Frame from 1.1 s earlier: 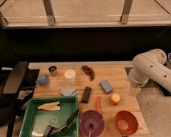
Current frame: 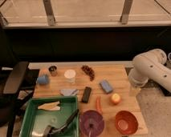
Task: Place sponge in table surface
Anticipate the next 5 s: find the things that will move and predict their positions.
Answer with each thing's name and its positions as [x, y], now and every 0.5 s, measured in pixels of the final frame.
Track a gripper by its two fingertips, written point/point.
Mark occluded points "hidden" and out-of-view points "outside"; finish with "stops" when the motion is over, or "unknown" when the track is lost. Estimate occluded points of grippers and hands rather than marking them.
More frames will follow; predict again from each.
robot's right gripper: [131, 98]/[127, 82] [131, 98]/[127, 82] [131, 98]/[127, 82] [127, 87]/[128, 73] [121, 78]/[128, 69] [123, 78]/[131, 69] [118, 82]/[126, 73] [111, 85]/[118, 76] [106, 89]/[113, 81] [106, 89]/[113, 80] [105, 90]/[112, 82]

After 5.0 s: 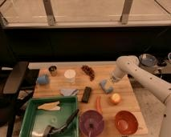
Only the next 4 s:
blue sponge: [106, 87] [106, 87] [106, 86] [106, 83] [108, 77] [109, 71] [110, 70] [108, 78] [107, 83]
robot's right gripper: [105, 90]/[112, 82] [105, 93]/[112, 86] [106, 93]/[110, 89] [109, 88]/[110, 87] [112, 77]/[113, 77] [114, 70]/[114, 70] [111, 77]/[114, 74] [109, 84]/[112, 81] [107, 90]/[113, 85]

